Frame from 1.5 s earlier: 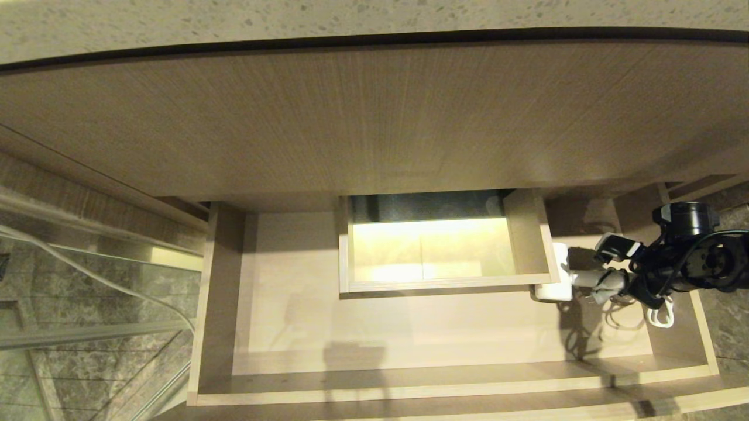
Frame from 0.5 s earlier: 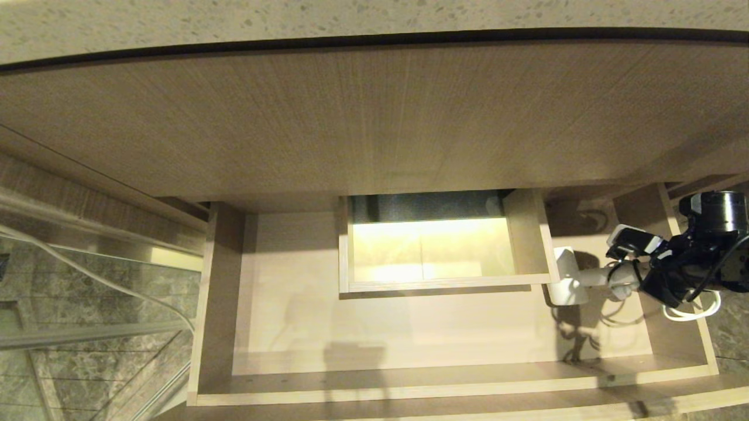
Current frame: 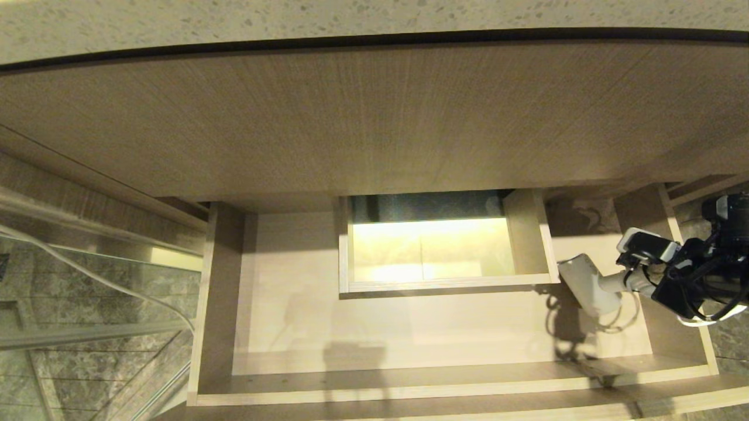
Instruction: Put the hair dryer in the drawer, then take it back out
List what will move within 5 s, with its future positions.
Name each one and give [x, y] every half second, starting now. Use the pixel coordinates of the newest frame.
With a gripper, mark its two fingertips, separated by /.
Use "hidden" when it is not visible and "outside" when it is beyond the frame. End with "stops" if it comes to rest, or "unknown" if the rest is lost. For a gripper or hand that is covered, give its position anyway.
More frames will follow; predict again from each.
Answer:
white hair dryer: [598, 284] [606, 270] [613, 256] [646, 240] [682, 223] [723, 198] [745, 176] hidden hidden hidden hidden
robot's right gripper: [652, 275]/[654, 273] [666, 264]/[668, 261] [691, 246]/[694, 243] [746, 227]/outside outside outside outside stops

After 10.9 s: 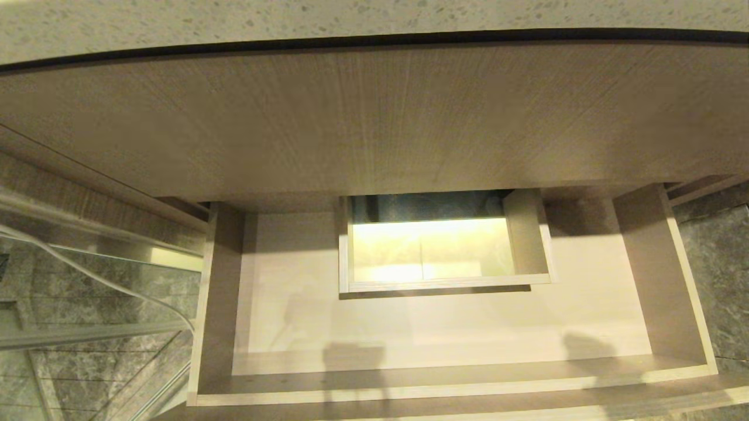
robot's right gripper: outside outside outside outside outside outside outside outside outside outside [740, 396]/[742, 397]

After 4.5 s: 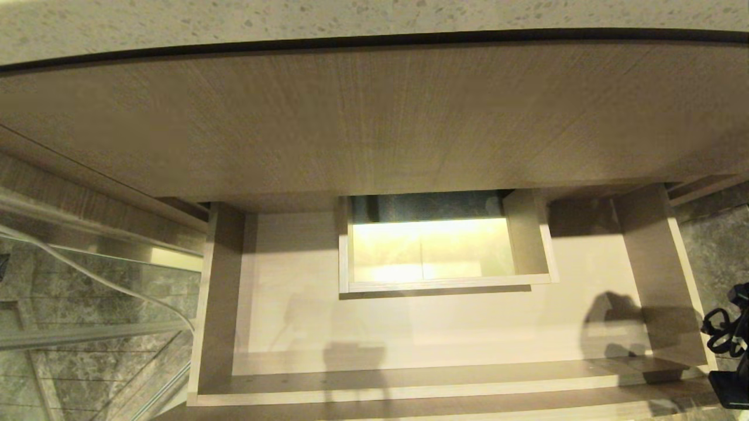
light wooden drawer: [449, 306] [448, 296] [446, 265] [443, 230] [440, 202] [438, 184] [438, 178] stops
robot's right gripper: outside [739, 393]/[742, 393] [734, 361]/[736, 361] [732, 301]/[734, 301] [741, 248]/[743, 247] outside [743, 265]/[745, 265] [741, 289]/[743, 288] outside outside outside

